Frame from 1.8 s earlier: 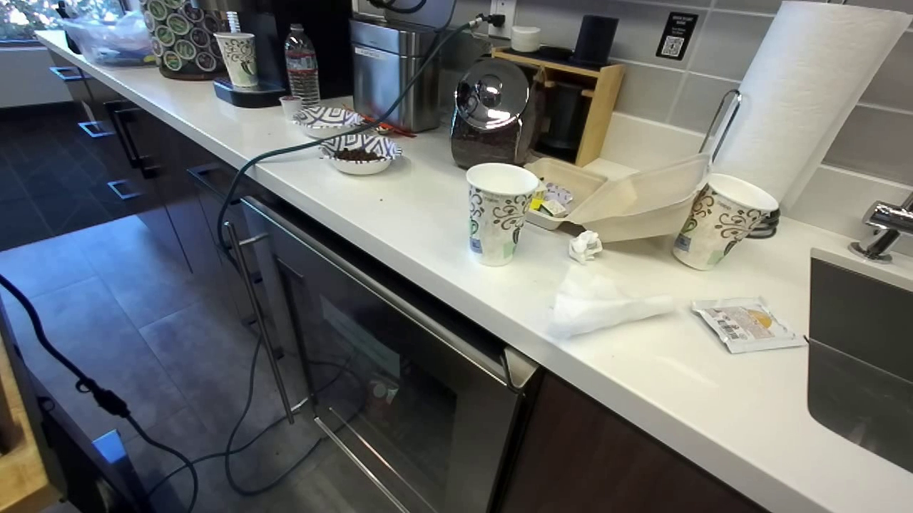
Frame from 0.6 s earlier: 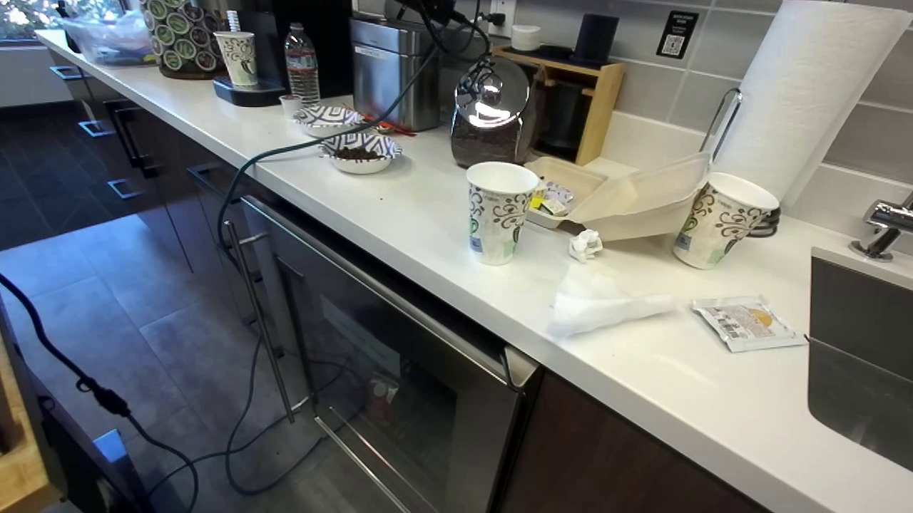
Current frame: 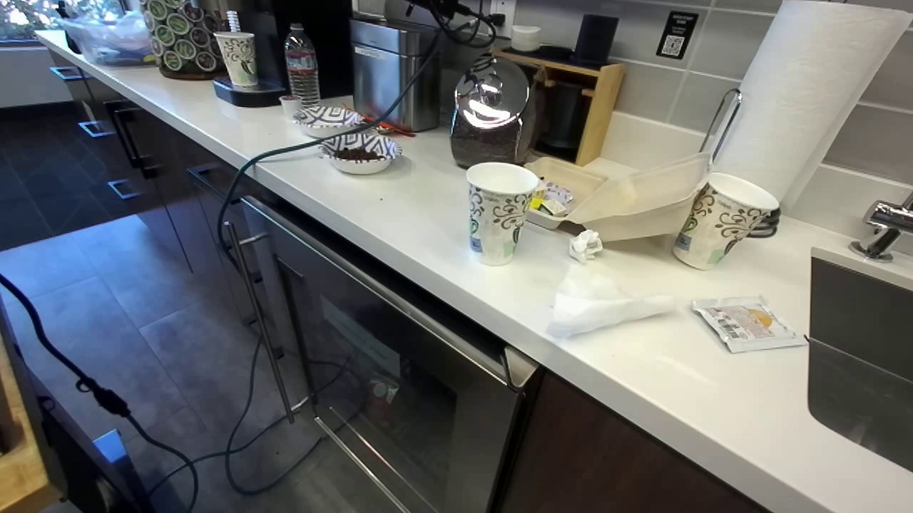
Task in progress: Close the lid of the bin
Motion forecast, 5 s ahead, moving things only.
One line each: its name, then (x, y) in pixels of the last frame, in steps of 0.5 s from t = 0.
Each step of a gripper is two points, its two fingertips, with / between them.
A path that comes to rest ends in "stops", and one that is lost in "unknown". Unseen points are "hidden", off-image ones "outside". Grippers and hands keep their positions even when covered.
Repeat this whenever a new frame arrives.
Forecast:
small steel bin's lid: (419, 6) (419, 6) (419, 6) (419, 6) (419, 6) (419, 6) (419, 6) (414, 6) (404, 9) (399, 17) (397, 23)
black robot gripper: outside outside outside outside outside (435, 8)/(416, 4) (429, 17)/(409, 11) (413, 20)/(395, 13) (401, 17)/(384, 10) stops

